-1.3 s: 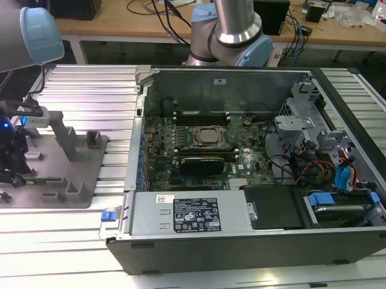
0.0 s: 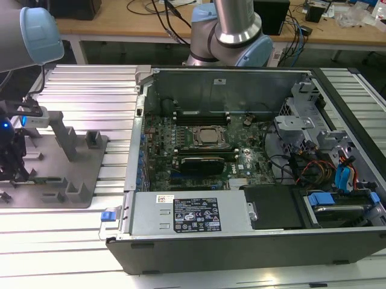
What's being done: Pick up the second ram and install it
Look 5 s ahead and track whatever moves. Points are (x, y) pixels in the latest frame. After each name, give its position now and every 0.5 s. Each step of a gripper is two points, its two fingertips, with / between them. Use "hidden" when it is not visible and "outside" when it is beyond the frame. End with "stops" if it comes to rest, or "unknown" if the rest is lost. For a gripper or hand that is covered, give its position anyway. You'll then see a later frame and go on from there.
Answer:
green RAM stick: (30, 182) (30, 182) (30, 181) (30, 181) (30, 181) (29, 180) (29, 180) (29, 180) (28, 179) (26, 177) (23, 173)
gripper: (25, 187)/(24, 189) (25, 187)/(24, 189) (25, 188)/(24, 189) (24, 188)/(24, 188) (24, 188)/(24, 188) (24, 188)/(24, 188) (24, 188)/(24, 188) (24, 187)/(24, 187) (24, 187)/(24, 187) (21, 184)/(21, 184) (17, 180)/(17, 180)

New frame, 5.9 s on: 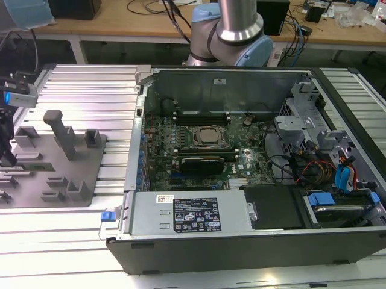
green RAM stick: (18, 167) (14, 161) (9, 156) (8, 149) (7, 142) (6, 135) (5, 128) (4, 120) (3, 109) (2, 97) (2, 93)
gripper: (13, 174)/(13, 174) (8, 169)/(8, 169) (4, 164)/(4, 164) (0, 160)/(0, 160) outside outside outside outside outside outside outside

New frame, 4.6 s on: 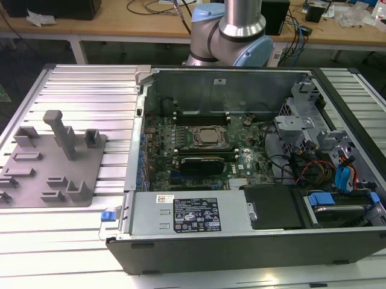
green RAM stick: (2, 95) (2, 93) (3, 92) (3, 92) (3, 92) (3, 92) (6, 92) (20, 92) (34, 92) (49, 92) (59, 92)
gripper: outside outside outside outside outside outside (5, 103)/(5, 103) (16, 103)/(16, 103) (28, 103)/(28, 103) (42, 103)/(42, 103) (57, 103)/(57, 103)

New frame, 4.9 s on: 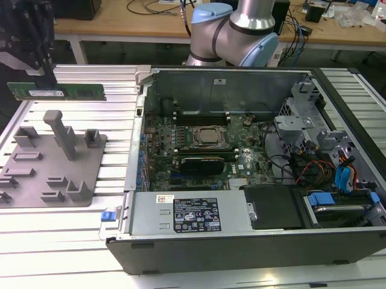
green RAM stick: (57, 92) (67, 92) (76, 92) (86, 92) (95, 92) (107, 92) (120, 92) (134, 92) (160, 92) (183, 91) (199, 90)
gripper: (56, 103)/(56, 103) (64, 103)/(64, 103) (73, 102)/(73, 102) (82, 102)/(82, 102) (93, 102)/(93, 102) (103, 102)/(103, 102) (116, 102)/(116, 102) (127, 102)/(127, 102) (153, 102)/(153, 102) (176, 101)/(176, 101) (190, 100)/(190, 100)

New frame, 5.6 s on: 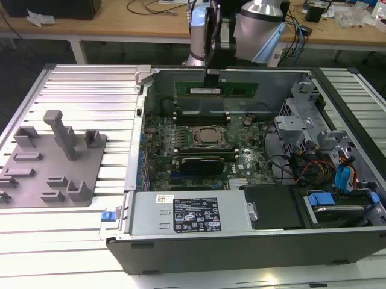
green RAM stick: (216, 89) (224, 89) (226, 91) (225, 95) (224, 99) (222, 104) (221, 108) (219, 112) (218, 116) (215, 122) (213, 128)
gripper: (206, 98)/(206, 98) (217, 97)/(217, 97) (219, 98)/(219, 98) (217, 102)/(217, 102) (216, 106)/(216, 106) (214, 111)/(214, 111) (213, 115)/(213, 115) (212, 118)/(212, 118) (210, 123)/(210, 123) (208, 130)/(208, 130) (206, 133)/(206, 133)

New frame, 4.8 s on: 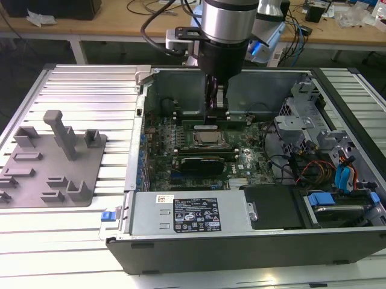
green RAM stick: (213, 126) (212, 129) (211, 130) (211, 131) (210, 132) (210, 133) (210, 133) (209, 135) (209, 137) (208, 139) (208, 141)
gripper: (207, 132)/(207, 132) (206, 135)/(206, 135) (204, 136)/(204, 136) (203, 137)/(203, 137) (203, 138)/(203, 138) (203, 138)/(203, 138) (203, 139)/(203, 139) (202, 140)/(202, 140) (202, 142)/(202, 142) (201, 144)/(201, 144) (201, 146)/(201, 146)

